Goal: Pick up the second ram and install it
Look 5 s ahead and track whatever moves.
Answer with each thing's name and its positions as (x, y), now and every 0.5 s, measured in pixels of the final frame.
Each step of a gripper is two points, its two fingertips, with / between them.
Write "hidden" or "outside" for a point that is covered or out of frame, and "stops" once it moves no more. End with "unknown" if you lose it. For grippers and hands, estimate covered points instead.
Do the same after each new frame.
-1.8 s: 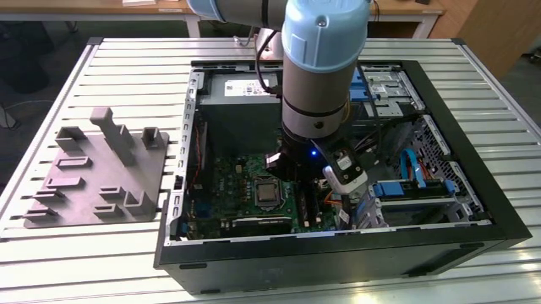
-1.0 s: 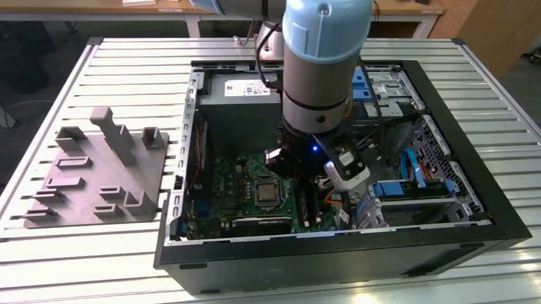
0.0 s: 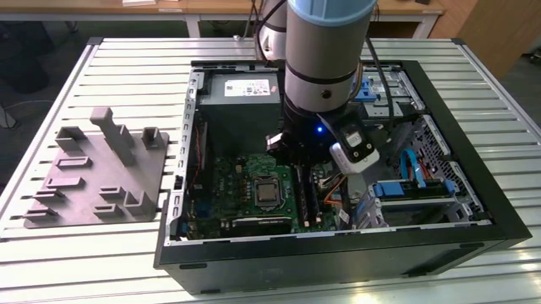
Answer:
gripper: (307, 177)/(307, 177) (308, 176)/(308, 176) (308, 175)/(308, 175) (308, 175)/(308, 175) (306, 173)/(306, 173) (304, 166)/(304, 166) (302, 162)/(302, 162) (302, 163)/(301, 163) (301, 165)/(301, 165) (301, 164)/(301, 164) (302, 160)/(302, 160)

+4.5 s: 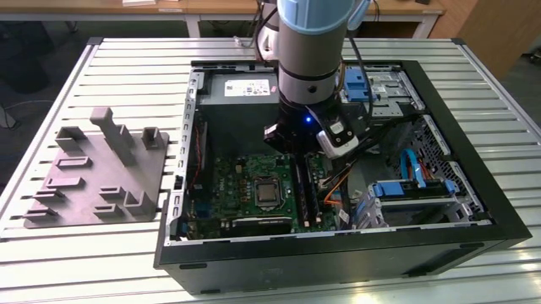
gripper: (301, 164)/(301, 164) (302, 160)/(302, 160) (303, 168)/(303, 168) (304, 176)/(304, 176) (306, 184)/(306, 184) (307, 193)/(307, 193) (308, 201)/(308, 201) (309, 206)/(309, 206) stops

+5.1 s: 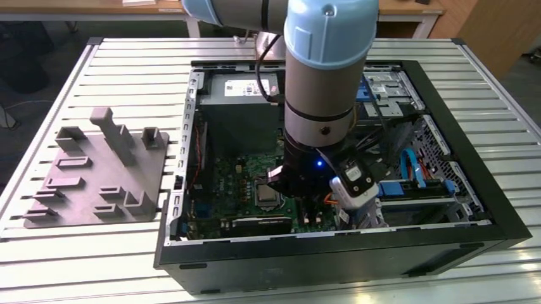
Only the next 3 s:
gripper: (309, 208)/(309, 208) (309, 203)/(309, 203) (307, 191)/(307, 191) (306, 182)/(306, 182) (307, 178)/(307, 178) (308, 172)/(308, 172) (308, 171)/(308, 171)

